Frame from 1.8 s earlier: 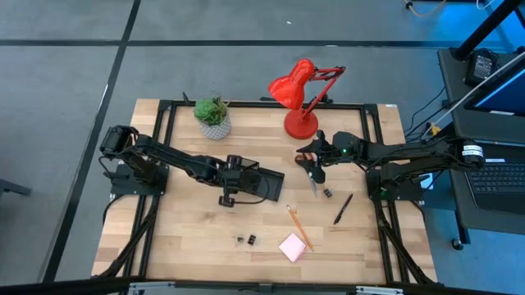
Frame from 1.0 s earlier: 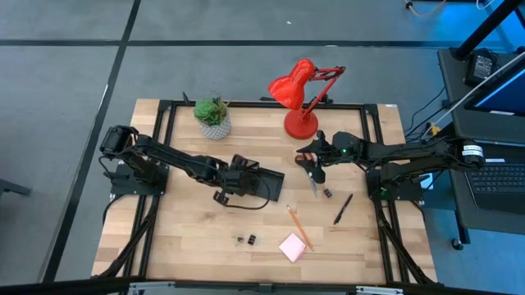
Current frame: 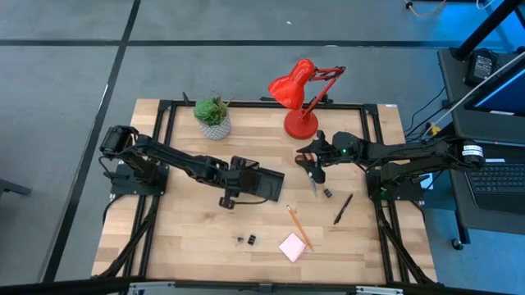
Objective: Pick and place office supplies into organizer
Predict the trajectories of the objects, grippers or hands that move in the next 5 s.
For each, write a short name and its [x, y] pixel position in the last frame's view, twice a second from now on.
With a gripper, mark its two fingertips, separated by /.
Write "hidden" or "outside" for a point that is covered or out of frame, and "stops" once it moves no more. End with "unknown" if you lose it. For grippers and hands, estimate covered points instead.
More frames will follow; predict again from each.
robot's left gripper: [245, 181]/[243, 188] [246, 179]/[245, 186] [247, 180]/[246, 186] [247, 180]/[246, 186] [247, 180]/[246, 186] [248, 180]/[247, 186] [247, 215]/[244, 221] [237, 233]/[235, 239] [235, 232]/[234, 238] [238, 233]/[236, 239] [236, 234]/[236, 234]

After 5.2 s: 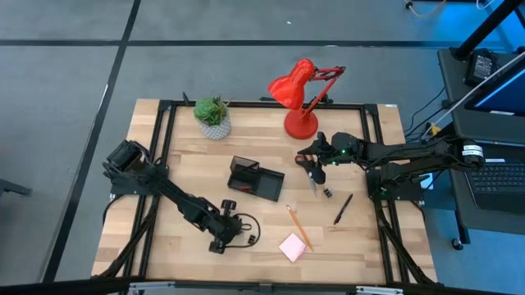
robot's left gripper: [235, 230]/[235, 230] [239, 202]/[239, 202] [238, 180]/[238, 180] [235, 178]/[235, 178] [232, 178]/[232, 178] [233, 176]/[233, 178] [235, 174]/[234, 178] [241, 185]/[240, 190] [249, 213]/[247, 218] [257, 226]/[255, 231] [263, 236]/[262, 242]

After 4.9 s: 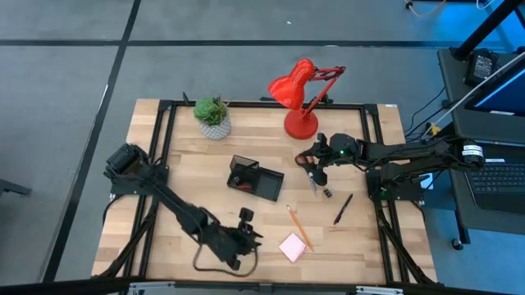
robot's left gripper: [263, 236]/[261, 242] [262, 244]/[262, 250] [257, 242]/[257, 247] [253, 238]/[253, 244] [255, 238]/[256, 243] [256, 237]/[256, 242] [257, 239]/[257, 240] [250, 227]/[250, 227] [243, 202]/[243, 202] [241, 192]/[241, 192] [244, 190]/[244, 190]

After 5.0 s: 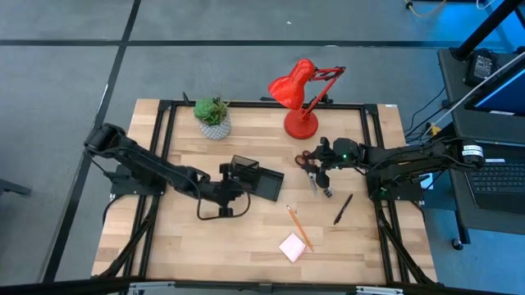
robot's left gripper: [244, 190]/[244, 190] [244, 184]/[244, 184] [242, 181]/[242, 181] [241, 176]/[241, 177] [241, 175]/[241, 177] [242, 184]/[242, 186] [236, 175]/[236, 177] [225, 168]/[225, 169] [223, 160]/[223, 162] [224, 164]/[224, 168] [224, 163]/[224, 169]

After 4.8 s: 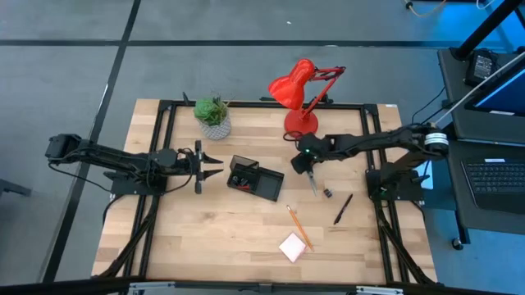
red-handled scissors: [308, 170] [308, 170] [308, 170] [308, 170] [309, 170] [309, 170] [301, 167] [278, 155] [259, 152] [243, 152] [235, 158]
robot's right gripper: [298, 159]/[305, 154] [299, 160]/[306, 155] [299, 161]/[306, 156] [300, 159]/[305, 155] [301, 158]/[304, 156] [299, 158]/[301, 156] [292, 155]/[294, 153] [267, 143]/[269, 140] [259, 139]/[261, 135] [242, 146]/[243, 141] [231, 154]/[232, 150]

